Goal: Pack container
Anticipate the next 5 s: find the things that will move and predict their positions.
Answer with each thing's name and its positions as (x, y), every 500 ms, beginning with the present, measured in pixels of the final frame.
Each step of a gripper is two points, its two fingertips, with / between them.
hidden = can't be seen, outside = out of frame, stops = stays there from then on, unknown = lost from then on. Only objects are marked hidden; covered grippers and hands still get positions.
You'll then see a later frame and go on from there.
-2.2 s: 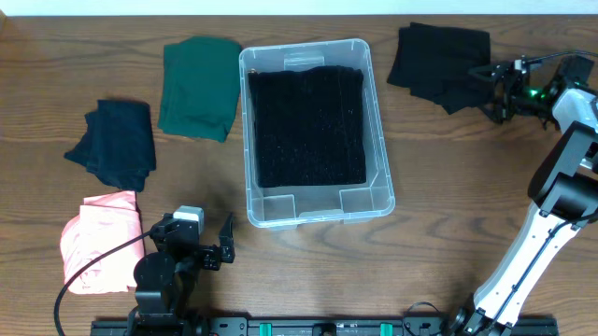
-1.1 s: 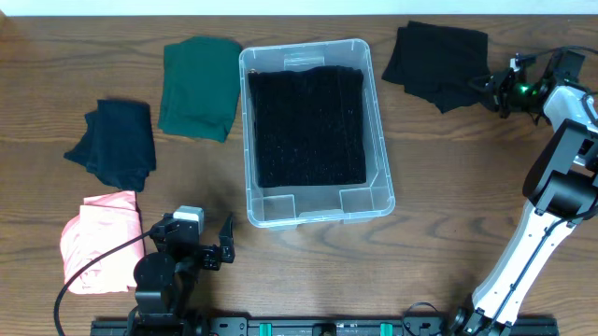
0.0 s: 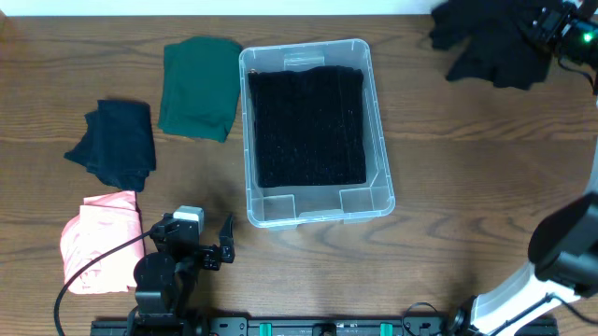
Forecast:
black folded garment: (493, 37) (404, 19) (278, 39) (286, 65) (294, 91) (275, 56) (285, 94) (294, 111) (312, 108) (315, 109) (317, 111)
robot's right gripper: (512, 4)/(515, 8) outside (318, 11)/(323, 8) (281, 21)/(286, 20) (300, 82)/(306, 82) (283, 34)/(287, 32) (294, 77)/(298, 78) (319, 112)/(323, 113) (350, 95)/(354, 96) (339, 89)/(360, 86) (372, 62)/(377, 60)

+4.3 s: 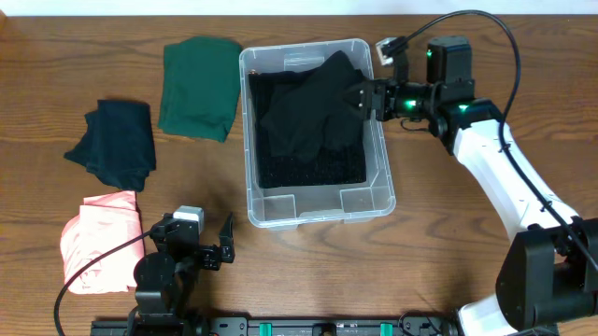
black folded garment: (314, 108) (316, 110) (319, 112) (314, 116) (310, 118) (312, 117) (309, 118) (308, 119) (313, 118) (313, 123) (312, 128)
robot's right gripper: (336, 95)/(352, 92) (365, 60)/(385, 49) (343, 90)/(343, 90) (345, 127)/(345, 127) (325, 139)/(325, 139) (340, 97)/(340, 97) (347, 131)/(347, 131) (347, 133)/(347, 133) (355, 77)/(355, 77) (356, 123)/(356, 123) (347, 131)/(347, 131)

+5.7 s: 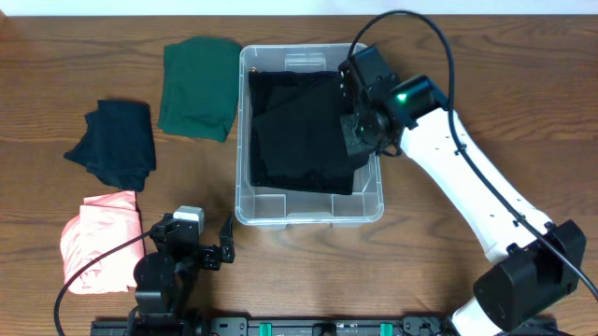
robot's right gripper: (360, 139)/(360, 139) (355, 155)/(355, 155) (350, 119)/(350, 119) (335, 74)/(335, 74) (341, 97)/(341, 97) (353, 82)/(353, 82) (339, 138)/(339, 138) (330, 140)/(330, 140) (328, 62)/(374, 52) (502, 12)/(542, 39) (498, 30)/(533, 63)

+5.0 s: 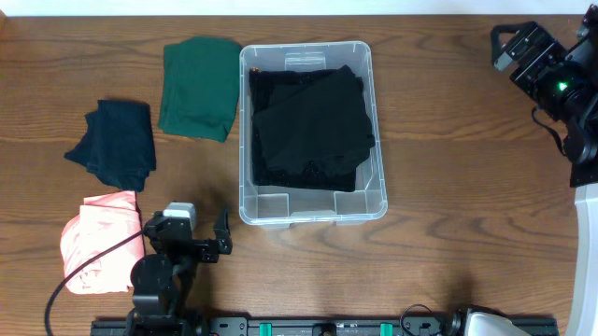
black folded garment: (314, 123) (314, 123) (314, 123) (314, 123) (314, 123) (315, 123) (318, 124) (321, 124) (333, 124) (346, 124) (352, 125)
clear plastic bin: (311, 133) (311, 133) (311, 133) (311, 133) (311, 133) (312, 133) (314, 133) (317, 133) (328, 134) (343, 135) (351, 136)
black speckled cloth: (305, 130) (305, 130) (305, 130) (305, 130) (305, 130) (306, 130) (309, 130) (312, 130) (323, 130) (335, 131) (341, 132)
robot's left gripper: (177, 203)/(224, 205) (128, 183)/(184, 172) (114, 189)/(171, 176) (106, 221)/(157, 199) (113, 214)/(161, 194) (141, 135)/(174, 122) (192, 91)/(197, 89) (239, 94)/(240, 94) (256, 102)/(257, 102) (270, 108)/(274, 107) (223, 96)/(237, 96)

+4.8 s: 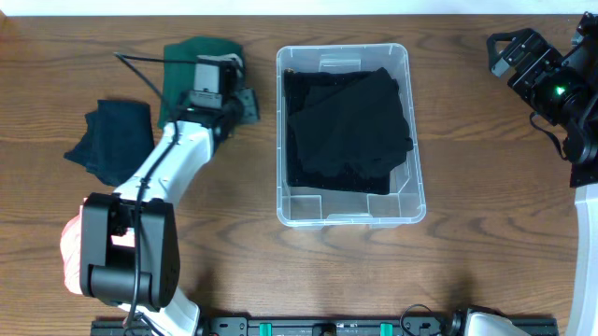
black folded garment: (350, 125) (356, 126) (361, 126) (370, 125) stops
clear plastic bin: (349, 135) (354, 136) (359, 136) (368, 136) stops
black speckled cloth: (339, 132) (343, 132) (348, 132) (356, 132) stops
green folded garment: (199, 89) (199, 89) (199, 89) (199, 89) (199, 89) (199, 89) (199, 89) (199, 89) (196, 85) (191, 81) (189, 78)
robot's left gripper: (240, 102)/(252, 100) (229, 115)/(242, 116) (271, 121)/(284, 124) (281, 106)/(294, 110) (220, 94)/(249, 99) (195, 102)/(222, 111) (211, 108)/(235, 120) (213, 116)/(236, 129) (204, 106)/(225, 120) (187, 103)/(208, 116) (188, 98)/(208, 112)
robot's right gripper: (493, 40)/(527, 73) (493, 40)/(527, 73) (493, 40)/(527, 73) (493, 40)/(527, 73) (493, 40)/(527, 73) (493, 40)/(527, 73) (494, 40)/(527, 73) (493, 40)/(527, 73) (493, 40)/(527, 73) (490, 47)/(524, 80) (487, 56)/(520, 90)

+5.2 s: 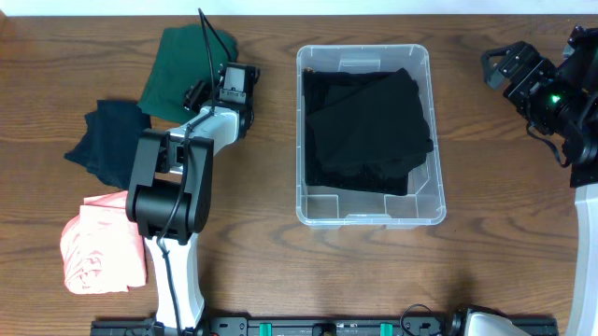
green folded garment: (188, 77) (180, 74) (179, 73) (180, 75) (185, 88) (213, 110) (226, 82) (274, 85) (341, 79) (394, 59) (422, 56)
robot's left gripper: (186, 97)/(206, 110) (171, 100)/(190, 111) (179, 101)/(190, 108) (186, 108)/(187, 108) (176, 106)/(177, 107) (197, 93)/(198, 93) (208, 57)/(209, 58) (267, 59)/(268, 60) (330, 45)/(331, 46) (384, 21)/(385, 22) (398, 22)/(400, 23)

